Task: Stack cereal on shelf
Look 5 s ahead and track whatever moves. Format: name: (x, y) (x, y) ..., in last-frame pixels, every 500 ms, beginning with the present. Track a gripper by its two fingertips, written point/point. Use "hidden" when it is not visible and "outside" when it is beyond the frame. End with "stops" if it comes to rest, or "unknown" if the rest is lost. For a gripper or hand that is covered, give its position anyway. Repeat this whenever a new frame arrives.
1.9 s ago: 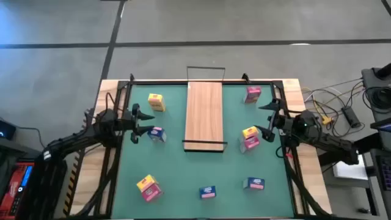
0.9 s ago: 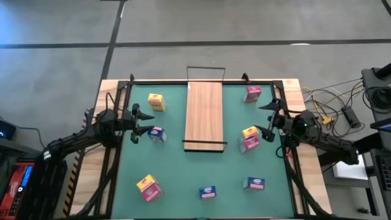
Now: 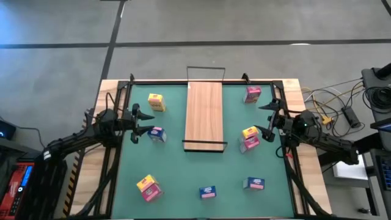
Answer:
robot's right gripper: (250, 125)/(254, 109) (250, 125)/(254, 109) (250, 125)/(254, 109) (250, 125)/(254, 109) (250, 125)/(254, 109) (251, 125)/(252, 109) (249, 121)/(252, 104) (250, 117)/(255, 100) (246, 115)/(249, 97) (248, 106)/(254, 91) (250, 95)/(262, 89)

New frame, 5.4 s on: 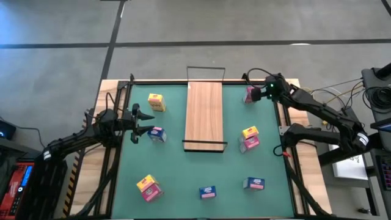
pink cereal box: (252, 95) (252, 95) (252, 95) (252, 95) (251, 95) (250, 95) (250, 95) (248, 96) (238, 98) (228, 100) (223, 99)
robot's right gripper: (253, 89)/(267, 86) (250, 89)/(264, 89) (245, 90)/(258, 89) (248, 90)/(261, 90) (245, 94)/(259, 92) (242, 94)/(256, 92) (243, 94)/(256, 93) (242, 94)/(252, 93) (232, 100)/(240, 93) (224, 104)/(227, 94) (219, 105)/(222, 94)

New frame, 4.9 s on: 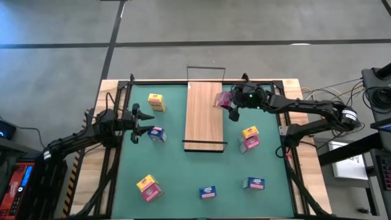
pink cereal box: (224, 100) (220, 98) (216, 97) (212, 95) (208, 94) stops
robot's right gripper: (220, 105)/(223, 94) (216, 105)/(218, 94) (211, 104)/(212, 93) (207, 101)/(207, 90) (204, 98)/(204, 87) (205, 97)/(206, 84) (205, 96)/(206, 84) (205, 95)/(206, 82) (206, 94)/(207, 81) (215, 99)/(216, 86) (230, 104)/(236, 92)

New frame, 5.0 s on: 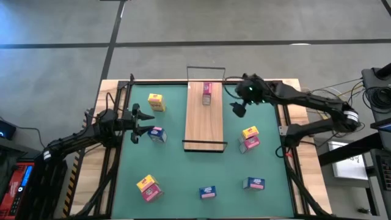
pink cereal box: (249, 144) (249, 144) (249, 144) (249, 144) (249, 144) (249, 144) (249, 144) (248, 144) (247, 145) (244, 145) (240, 144)
robot's right gripper: (230, 104)/(236, 92) (242, 117)/(252, 110) (246, 134)/(258, 130) (245, 143)/(258, 139) (245, 147)/(258, 142) (245, 147)/(258, 141) (244, 148)/(257, 142) (242, 148)/(255, 142) (241, 148)/(251, 143) (238, 152)/(247, 145) (235, 148)/(241, 137)

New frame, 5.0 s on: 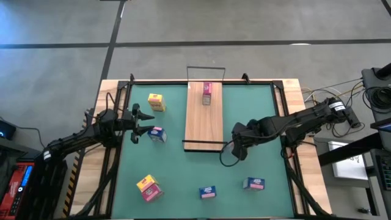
pink cereal box: (240, 144) (232, 131) (229, 108) (224, 105) (219, 99) (216, 95) stops
robot's right gripper: (235, 148)/(241, 137) (232, 134)/(236, 122) (228, 111)/(231, 99) (222, 107)/(224, 95) (218, 100)/(218, 89) (218, 99)/(219, 88) (221, 99)/(220, 88) (220, 99)/(220, 87) (221, 98)/(221, 87) (220, 99)/(220, 86) (217, 99)/(217, 86)

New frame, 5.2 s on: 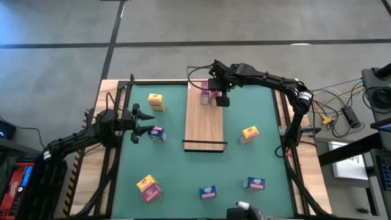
robot's right gripper: (216, 98)/(216, 85) (217, 95)/(217, 82) (216, 96)/(216, 83) (215, 96)/(215, 83) (217, 98)/(217, 83) (225, 99)/(229, 85) (236, 111)/(245, 100) (240, 126)/(251, 116) (242, 133)/(254, 124) (242, 132)/(254, 123) (243, 137)/(254, 128)

